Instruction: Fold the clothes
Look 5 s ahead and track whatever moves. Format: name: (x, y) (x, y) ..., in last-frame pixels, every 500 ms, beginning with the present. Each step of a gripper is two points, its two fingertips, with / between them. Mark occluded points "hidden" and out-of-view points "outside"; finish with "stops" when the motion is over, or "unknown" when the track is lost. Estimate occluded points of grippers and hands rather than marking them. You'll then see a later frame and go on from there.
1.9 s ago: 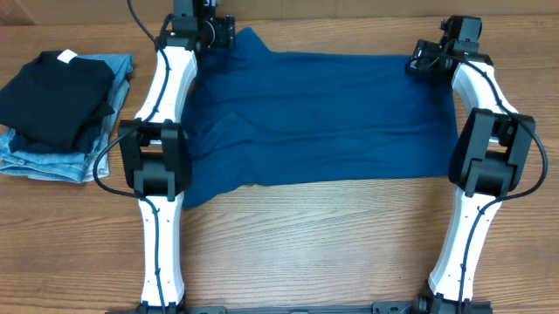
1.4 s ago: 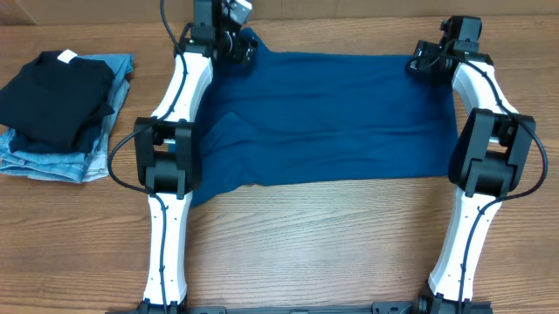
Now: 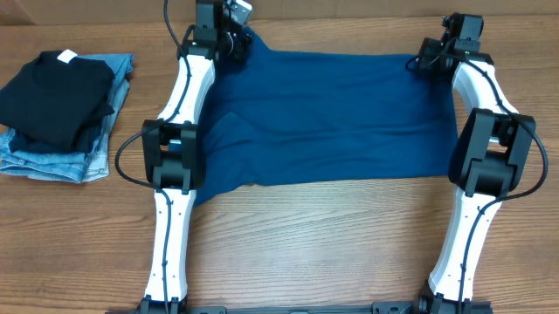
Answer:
blue t-shirt: (307, 118) (307, 117) (307, 115) (307, 116) (307, 118) (309, 122) (309, 126) (309, 130) (308, 134) (307, 138) (306, 140)
robot's left gripper: (227, 29)/(246, 39) (235, 35)/(235, 35) (228, 12)/(228, 12) (225, 27)/(226, 28) (219, 48)/(219, 48) (221, 67)/(221, 67) (217, 72)/(217, 72) (226, 80)/(226, 80) (218, 93)/(218, 93) (210, 109)/(210, 109) (208, 134)/(208, 134)
robot's right gripper: (423, 51)/(444, 56) (432, 56)/(432, 56) (432, 56)/(432, 56) (438, 49)/(438, 49) (428, 59)/(428, 59) (440, 52)/(440, 52) (436, 67)/(437, 67) (433, 84)/(433, 84) (437, 97)/(438, 97) (440, 108)/(440, 108) (439, 117)/(440, 117)

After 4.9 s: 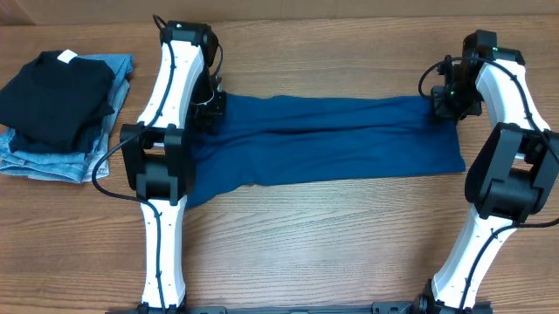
robot's left gripper: (208, 132)/(208, 132) (208, 135)/(208, 135) (208, 136)/(208, 136) (208, 136)/(208, 136) (208, 135)/(208, 135) (208, 136)/(208, 136) (208, 130)/(208, 130) (200, 142)/(220, 142) (220, 134)/(225, 135) (222, 125)/(238, 127) (222, 116)/(241, 122)
robot's right gripper: (440, 117)/(440, 117) (438, 128)/(439, 128) (455, 123)/(456, 123) (451, 109)/(473, 111) (432, 102)/(443, 107) (404, 123)/(411, 125) (403, 156)/(405, 156) (403, 159)/(405, 160) (405, 134)/(405, 135) (388, 128)/(391, 130) (392, 120)/(398, 123)

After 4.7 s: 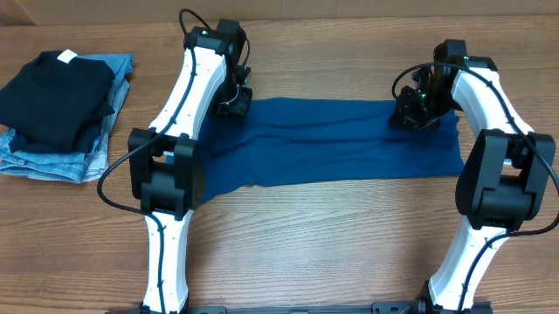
robot's left gripper: (224, 118)/(240, 122) (221, 119)/(239, 125) (229, 144)/(229, 144) (231, 160)/(233, 161) (226, 168)/(237, 170) (223, 122)/(238, 124) (185, 111)/(207, 110) (120, 101)/(160, 93) (123, 127)/(165, 120) (160, 138)/(200, 131) (172, 140)/(205, 137)
robot's right gripper: (389, 122)/(394, 125) (396, 121)/(403, 124) (398, 122)/(408, 126) (399, 125)/(409, 129) (402, 129)/(413, 133) (401, 129)/(414, 133) (402, 126)/(417, 131) stops

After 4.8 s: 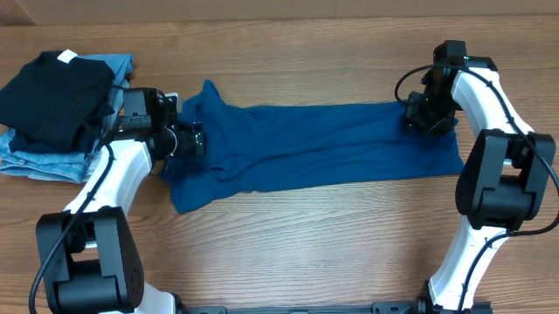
robot's left gripper: (170, 143)/(204, 138) (181, 140)/(200, 139) (176, 131)/(197, 130) (179, 140)/(197, 141) (189, 147)/(191, 147) (188, 155)/(188, 155) (170, 165)/(189, 163) (165, 110)/(200, 107) (198, 131)/(226, 130) (199, 133)/(222, 132) (200, 123)/(200, 123)
robot's right gripper: (402, 126)/(420, 131) (402, 126)/(420, 131) (402, 127)/(420, 132) (402, 127)/(420, 132) (402, 127)/(420, 132) (402, 127)/(420, 132) (402, 127)/(420, 132) (402, 127)/(421, 132) (411, 112)/(439, 117) (405, 112)/(436, 116) (408, 106)/(408, 106)

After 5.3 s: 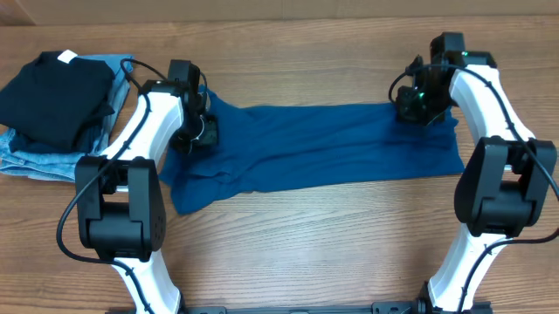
blue t-shirt: (304, 146) (304, 146) (304, 146) (304, 146) (304, 145) (304, 133) stops
robot's left gripper: (206, 146)/(206, 146) (210, 128)/(210, 128) (205, 110)/(205, 110) (196, 89)/(196, 89) (223, 153)/(223, 153) (220, 134)/(220, 134) (210, 112)/(232, 116) (208, 106)/(247, 111) stops
robot's right gripper: (395, 120)/(395, 120) (395, 121)/(395, 121) (403, 109)/(408, 109) (402, 107)/(415, 109) (401, 111)/(416, 113) (400, 110)/(417, 113) (445, 97)/(471, 106) (427, 134)/(453, 143) (430, 138)/(454, 146) (434, 140)/(454, 147) (436, 143)/(445, 146)

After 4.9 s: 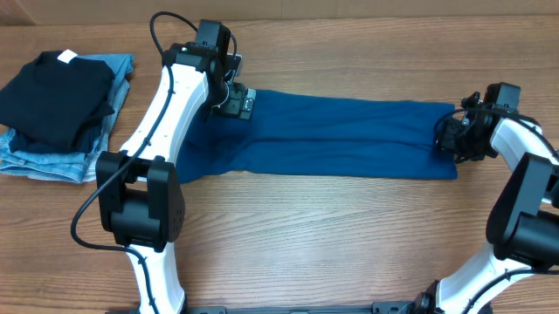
blue t-shirt: (304, 133) (305, 131) (327, 129) (360, 129) (350, 128) (330, 128) (321, 126) stops
robot's left gripper: (208, 107)/(247, 112) (208, 106)/(247, 111) (206, 86)/(246, 92) (204, 81)/(245, 86) (182, 79)/(224, 82) stops
robot's right gripper: (433, 141)/(451, 147) (438, 141)/(439, 142) (466, 118)/(468, 118) (522, 119)/(523, 119) (450, 93)/(451, 94) (375, 100)/(376, 100) (353, 95)/(354, 95) (342, 111)/(347, 109) (320, 115)/(343, 110) (321, 127)/(329, 125) (316, 106)/(331, 102)

